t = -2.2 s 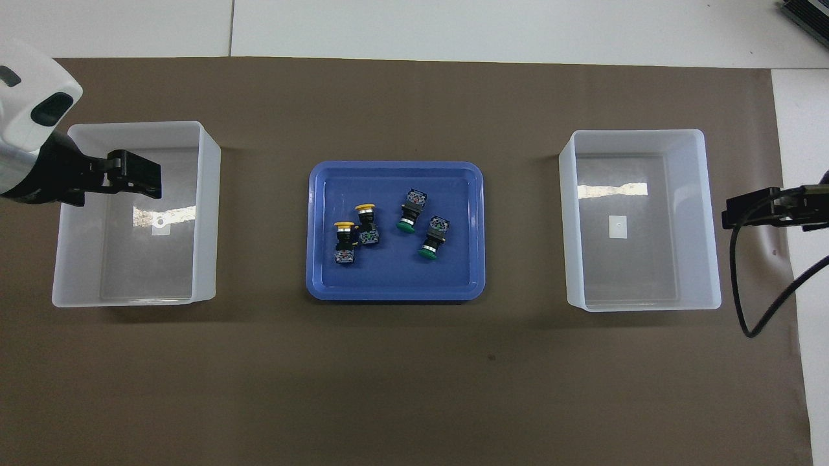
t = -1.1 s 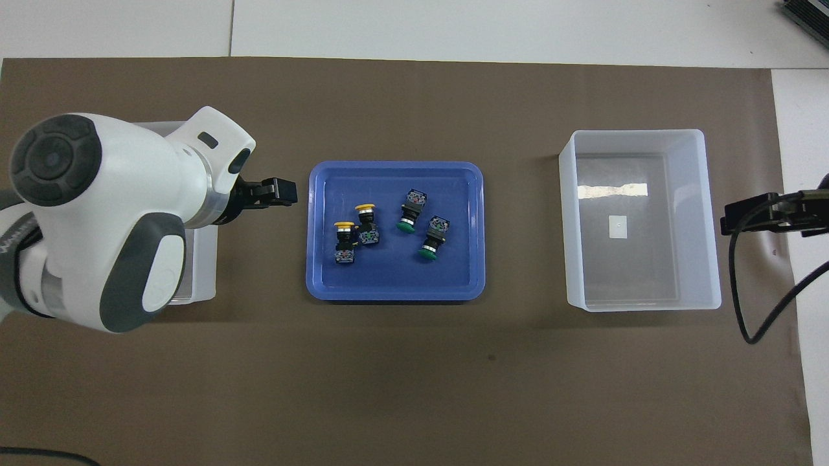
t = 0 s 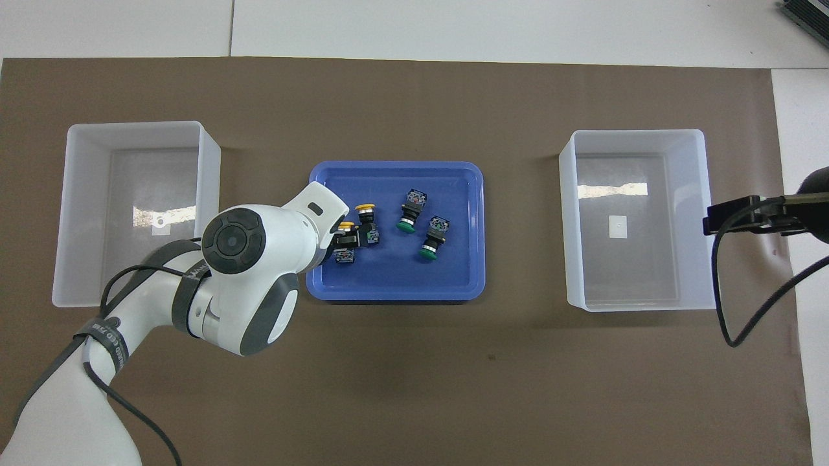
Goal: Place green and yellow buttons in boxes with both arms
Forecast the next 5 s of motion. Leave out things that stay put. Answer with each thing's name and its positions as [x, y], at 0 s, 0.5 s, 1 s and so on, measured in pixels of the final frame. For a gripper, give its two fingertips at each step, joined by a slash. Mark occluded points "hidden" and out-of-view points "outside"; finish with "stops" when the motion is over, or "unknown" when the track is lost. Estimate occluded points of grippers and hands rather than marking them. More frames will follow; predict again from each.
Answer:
yellow button: [345, 242] [345, 242] [338, 235] [305, 206] [225, 180] [170, 191] [167, 208] [174, 215] [174, 215] hidden hidden
green button: [434, 237] [434, 237] [434, 237] [434, 237] [434, 237] [434, 237] [434, 237] [434, 237] [447, 226] [528, 192] [595, 195]
robot's left gripper: [355, 238]/[313, 243] [360, 244]/[330, 248] [356, 245]/[338, 247] [330, 217]/[311, 221] [235, 182]/[214, 187] [161, 190]/[141, 192] [177, 218]/[158, 219] [176, 207]/[132, 210] [222, 186]/[176, 196] [319, 186]/[289, 207] [371, 200]/[351, 219]
robot's right gripper: [783, 227]/[710, 226] [782, 227]/[709, 226] [780, 228]/[708, 227] [704, 220]/[637, 213] [575, 212]/[518, 201] [486, 216]/[439, 207] [465, 232]/[424, 224] [455, 237]/[428, 231] [453, 234]/[435, 230] [535, 189]/[514, 184] [644, 180]/[622, 181]

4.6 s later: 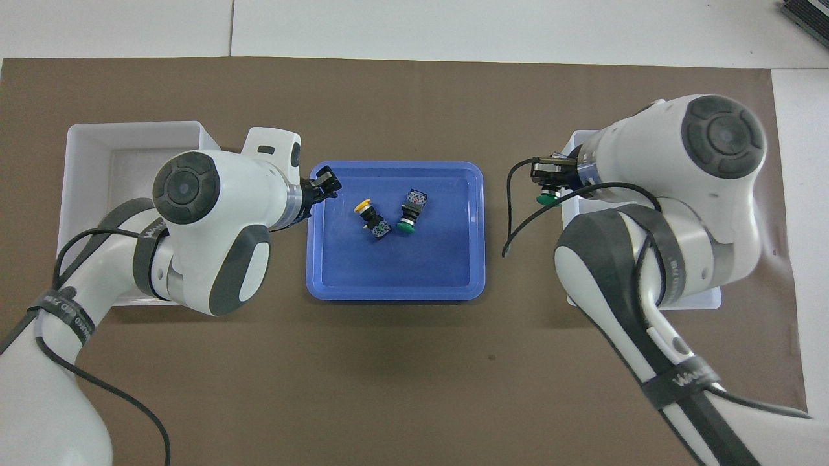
yellow button: [372, 219] [372, 219] [373, 218] [374, 213] [347, 193] [224, 176] [135, 180] [132, 199] [141, 206] stops
green button: [552, 184] [605, 197] [642, 208] [632, 210] hidden [632, 210] [632, 210] [632, 210] hidden hidden [632, 210]
green button: [411, 211] [411, 211] [411, 211] [411, 211] [411, 211] [411, 211] [411, 211] [414, 207] [504, 184] [584, 186] [609, 221]
robot's left gripper: [329, 189]/[304, 208] [375, 202]/[355, 221] [381, 205]/[362, 224] [388, 210]/[374, 224] [357, 186]/[341, 200] [242, 170]/[221, 181] [144, 177]/[121, 182] [144, 201]/[123, 204] [149, 203]/[115, 207] [126, 185]/[77, 189] [174, 179]/[116, 179]
robot's right gripper: [562, 183]/[540, 179] [649, 185]/[628, 186] [652, 209]/[632, 206] [654, 189]/[608, 184] [567, 182]/[521, 181] [474, 199]/[430, 192] [433, 222]/[392, 214] [421, 215]/[407, 212] [480, 180]/[465, 177] [617, 190]/[600, 192] [617, 228]/[603, 231]

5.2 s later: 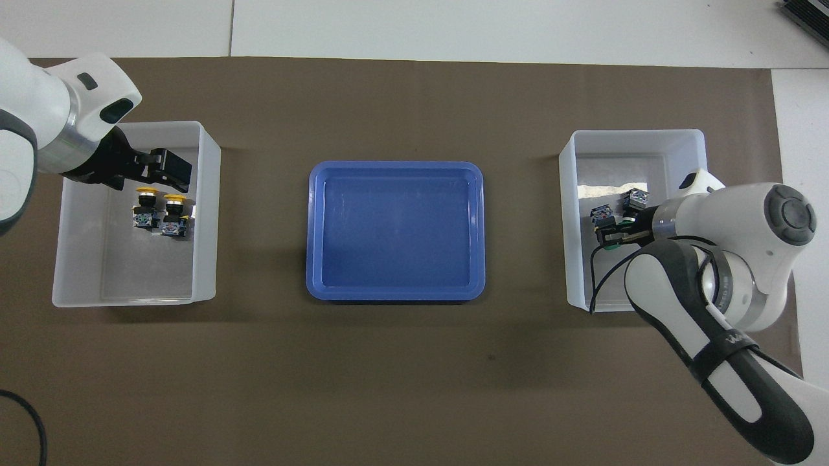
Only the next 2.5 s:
robot's left gripper: [182, 184]/[121, 183] [171, 206]/[102, 204] [176, 215]/[107, 213] [179, 200]/[111, 201] [190, 191]/[125, 194] [189, 191]/[124, 194]
robot's right gripper: [615, 233]/[600, 235] [640, 215]/[598, 220] [665, 201]/[613, 201] [720, 209]/[658, 208] [758, 212]/[689, 213] [751, 209]/[683, 212]

